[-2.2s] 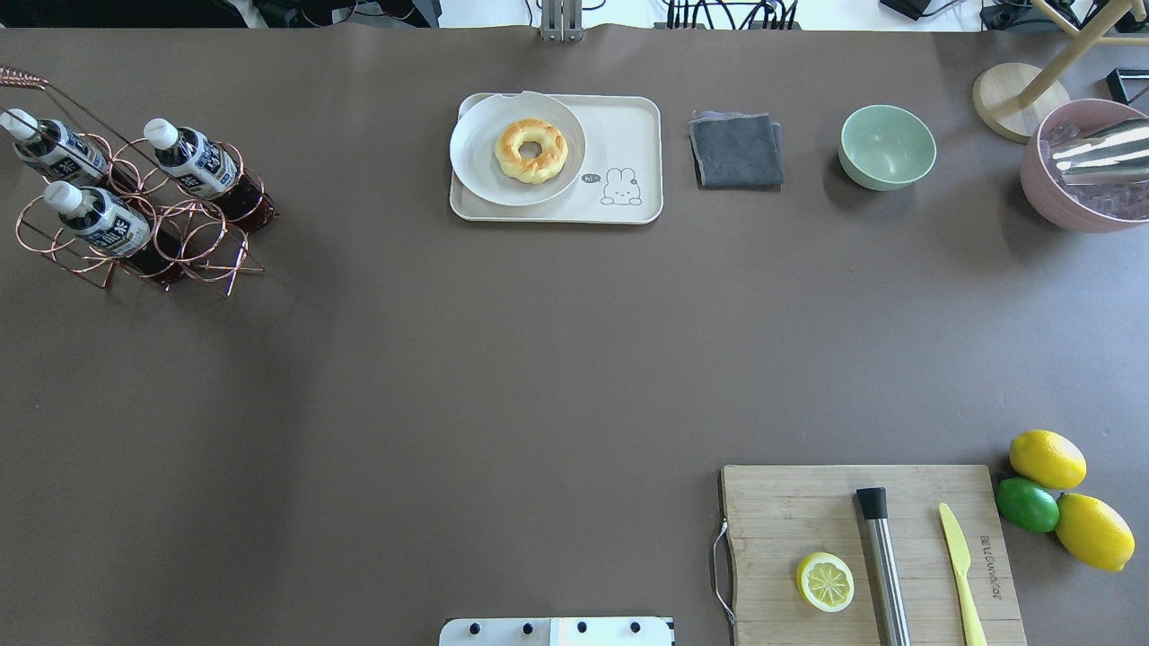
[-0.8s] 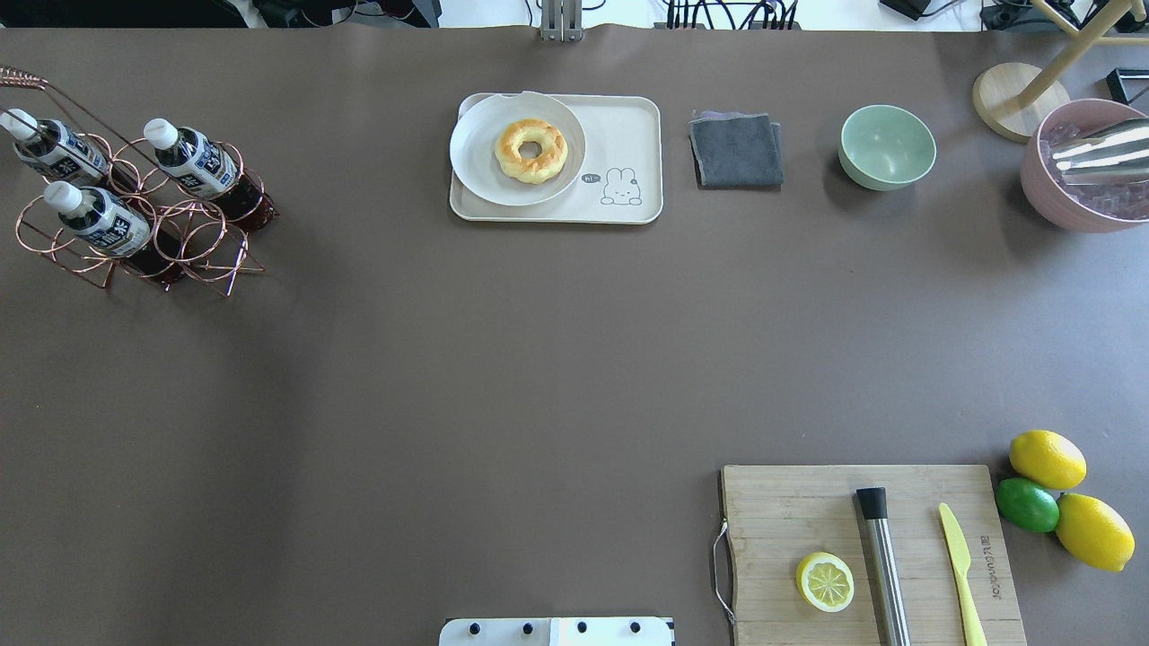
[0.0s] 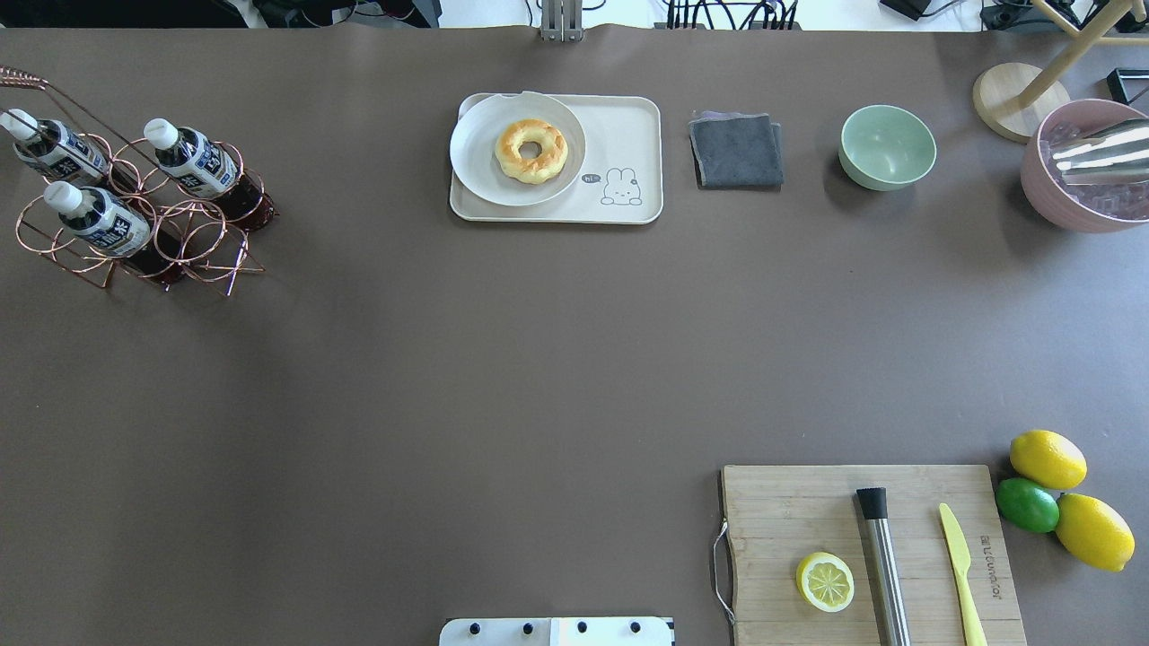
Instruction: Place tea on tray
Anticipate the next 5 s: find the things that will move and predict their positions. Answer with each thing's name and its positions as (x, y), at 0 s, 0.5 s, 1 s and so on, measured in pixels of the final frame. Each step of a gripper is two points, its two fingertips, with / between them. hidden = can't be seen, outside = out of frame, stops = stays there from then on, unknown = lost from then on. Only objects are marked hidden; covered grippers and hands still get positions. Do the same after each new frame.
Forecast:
dark tea bottle with white cap: (122, 235) (122, 235) (122, 235) (121, 234) (119, 231) (98, 208) (67, 179) (90, 189) (175, 238) (364, 287) (424, 312)
robot's left gripper: outside (21, 200)/(89, 199) (38, 186)/(105, 195) (40, 190)/(103, 198) (60, 194)/(86, 197) (29, 164)/(56, 167) outside outside (75, 166)/(105, 164) (294, 226)/(329, 224) (469, 280)/(501, 279)

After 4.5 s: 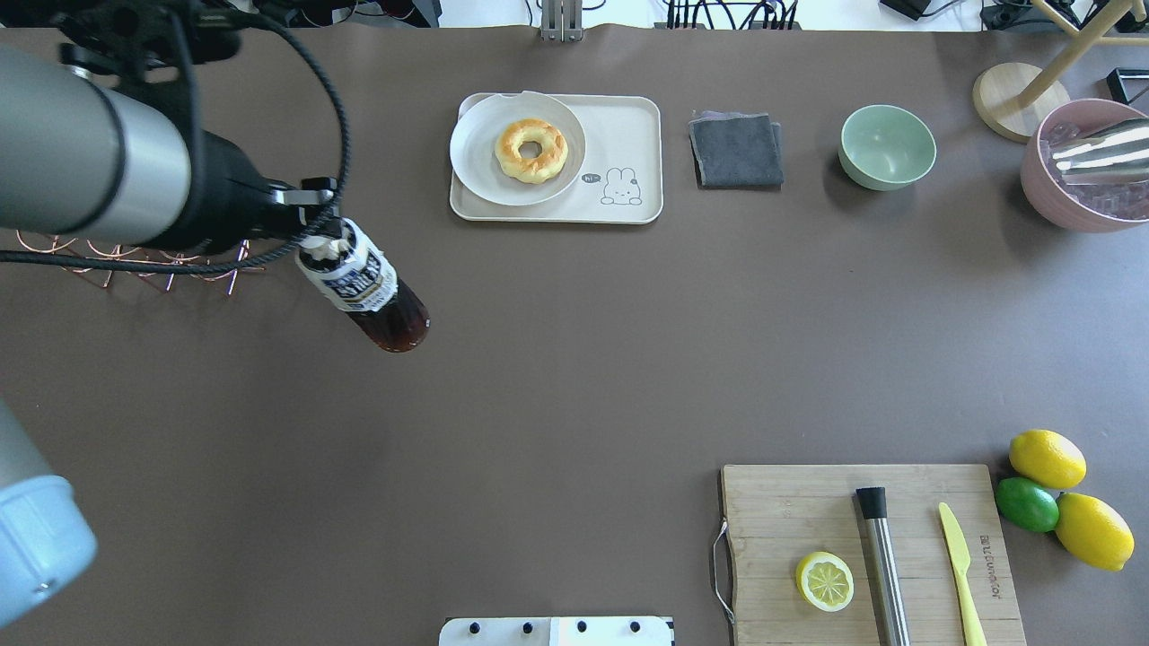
dark tea bottle with white cap: (364, 287) (424, 312) (483, 336) (542, 361) stops
robot's left gripper: (294, 226)/(329, 224) (469, 280)/(501, 279) (517, 310)/(548, 309) (524, 325)/(554, 325) (522, 326)/(553, 326) (520, 328)/(550, 327) (519, 328)/(549, 328) (520, 328)/(552, 328) (489, 324)/(574, 322) (381, 263)/(466, 269) (219, 192)/(303, 205)
robot's right gripper: outside outside outside outside outside outside outside outside outside (1096, 218)/(1144, 209) (827, 204)/(891, 197)

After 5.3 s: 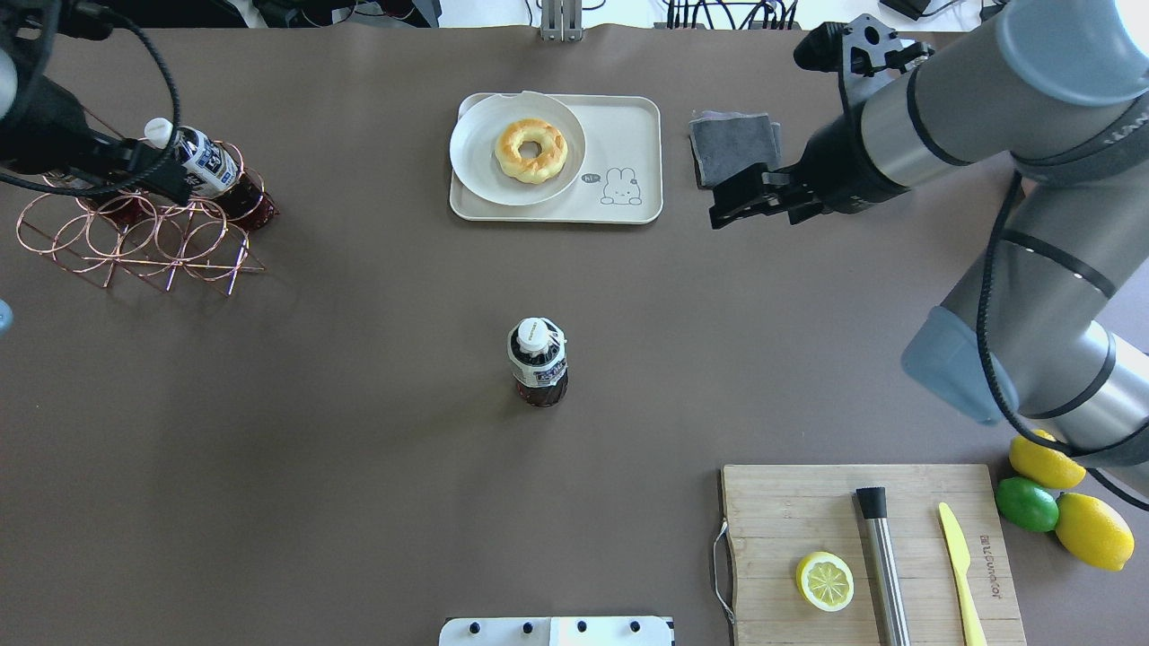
dark tea bottle with white cap: (539, 362) (539, 362) (539, 362) (539, 362) (539, 362) (547, 337) (572, 265) (593, 181) (614, 121) (628, 124) (635, 125)
robot's left gripper: (97, 176)/(176, 196) outside/(37, 210) outside outside outside outside outside outside outside outside outside
robot's right gripper: (707, 223)/(779, 218) (575, 271)/(663, 272) (505, 309)/(593, 318) (491, 320)/(571, 325) (495, 333)/(563, 335) (515, 326)/(546, 327) (538, 242)/(570, 242) (586, 111)/(616, 112) (601, 70)/(629, 70) (614, 75)/(641, 74) (622, 80)/(648, 80)

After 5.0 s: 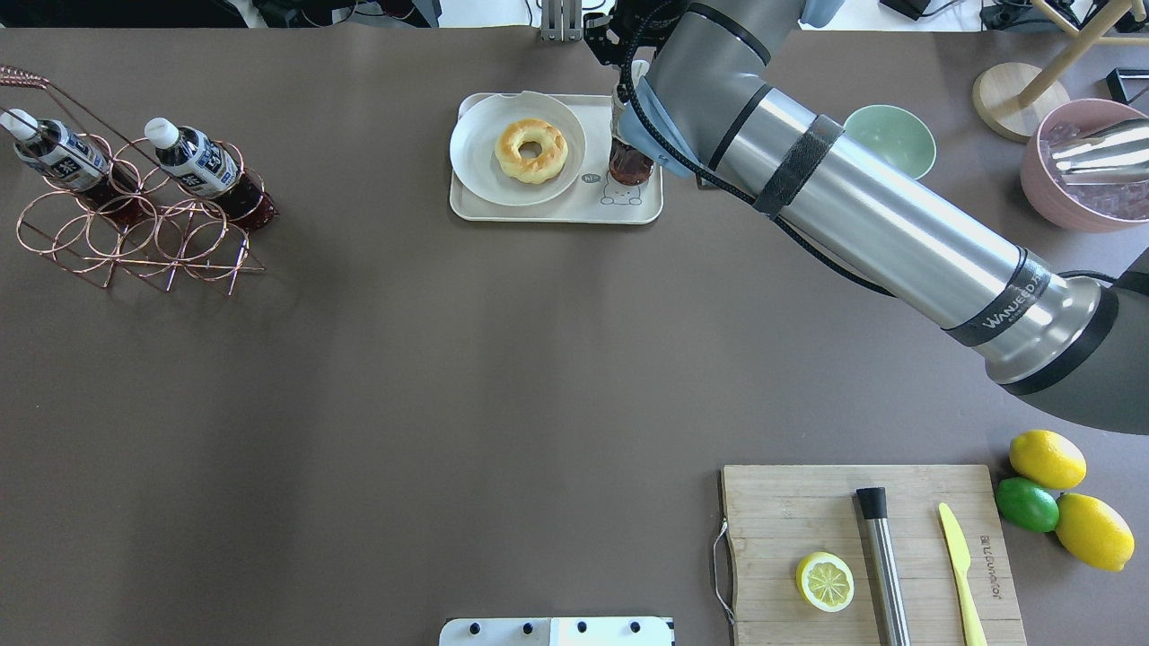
robot's right gripper: (622, 79)/(648, 79) (624, 79)/(650, 79) (621, 78)/(653, 78) (597, 46)/(672, 49) (704, 61)/(779, 63) (937, 154)/(1013, 140) outside outside outside stops

